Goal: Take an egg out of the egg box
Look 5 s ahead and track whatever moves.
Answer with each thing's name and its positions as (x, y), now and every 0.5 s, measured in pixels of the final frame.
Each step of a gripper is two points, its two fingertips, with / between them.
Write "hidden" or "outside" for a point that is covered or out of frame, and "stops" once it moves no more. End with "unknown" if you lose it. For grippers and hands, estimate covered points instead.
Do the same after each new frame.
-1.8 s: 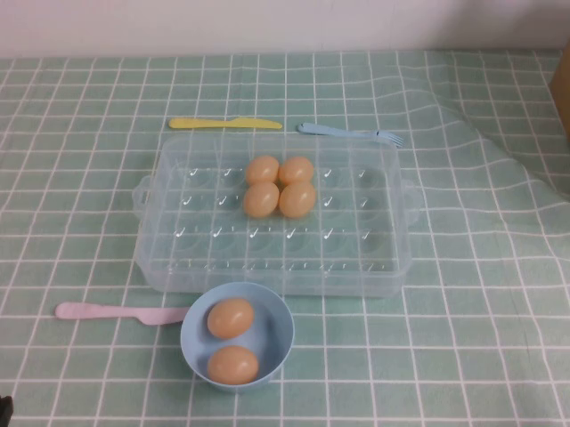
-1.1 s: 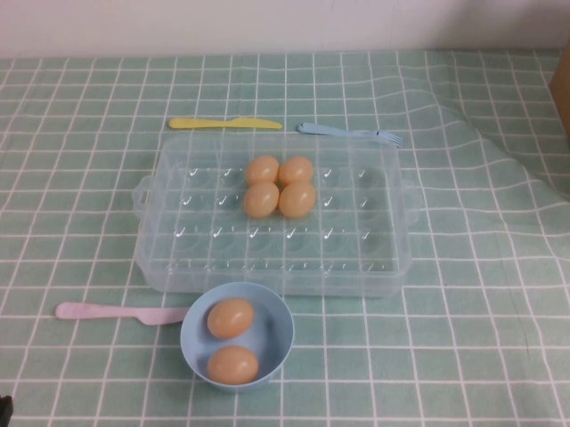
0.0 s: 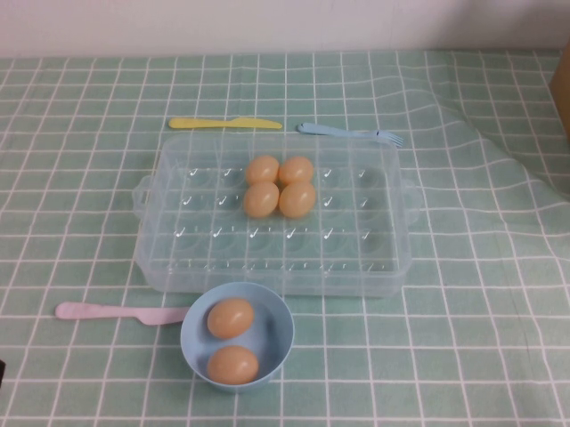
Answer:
brown egg: (261, 199) (261, 199) (261, 199) (261, 199) (261, 199) (261, 199) (261, 199) (261, 199) (261, 199) (260, 199) (232, 188)
robot's left gripper: outside outside (44, 270)/(44, 270) (162, 211)/(162, 211) (240, 180)/(240, 180) (247, 178)/(261, 188) (244, 174)/(269, 194) (245, 184)/(270, 203) (248, 193)/(272, 212) (250, 194)/(270, 209) (223, 169)/(245, 186)

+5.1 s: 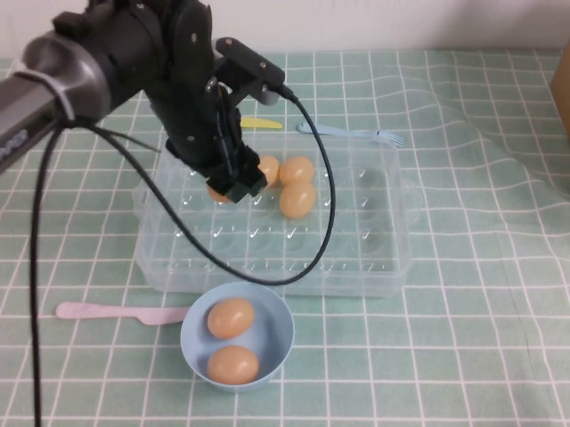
brown egg: (225, 185) (239, 246) (254, 307) (259, 341) (265, 344) stops
robot's left gripper: (214, 174)/(236, 192) (223, 276)/(248, 297) (236, 316)/(268, 328) (245, 334)/(276, 346) (241, 330)/(284, 347) (221, 242)/(231, 247) (174, 249)/(174, 249) (141, 324)/(141, 324) (120, 301)/(120, 301) outside outside

